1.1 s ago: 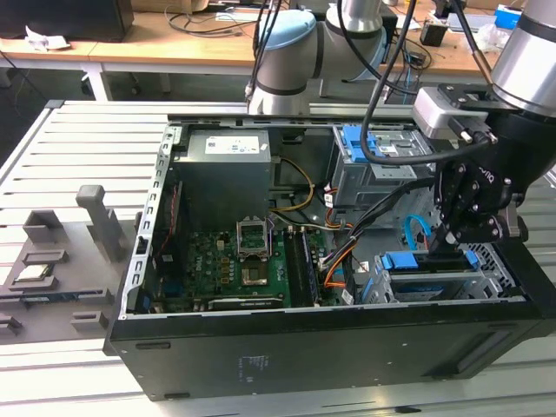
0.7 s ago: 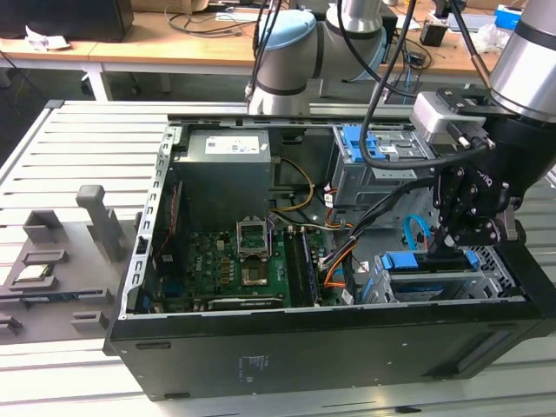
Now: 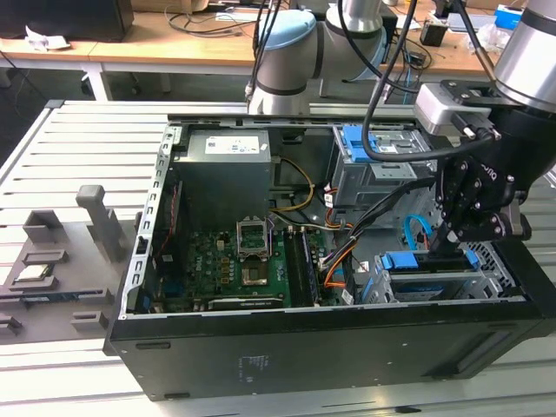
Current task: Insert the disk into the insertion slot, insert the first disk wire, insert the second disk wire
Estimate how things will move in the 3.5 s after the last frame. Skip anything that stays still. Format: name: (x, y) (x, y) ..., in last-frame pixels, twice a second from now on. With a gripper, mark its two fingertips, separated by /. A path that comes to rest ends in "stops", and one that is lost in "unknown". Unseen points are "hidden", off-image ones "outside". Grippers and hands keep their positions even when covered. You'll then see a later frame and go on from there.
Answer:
black Robotiq gripper: (438, 246)/(440, 251) (439, 247)/(442, 253) (439, 249)/(442, 254) (439, 249)/(441, 255) (438, 250)/(440, 255) (437, 251)/(440, 256) (444, 239)/(447, 245) (452, 225)/(455, 230)

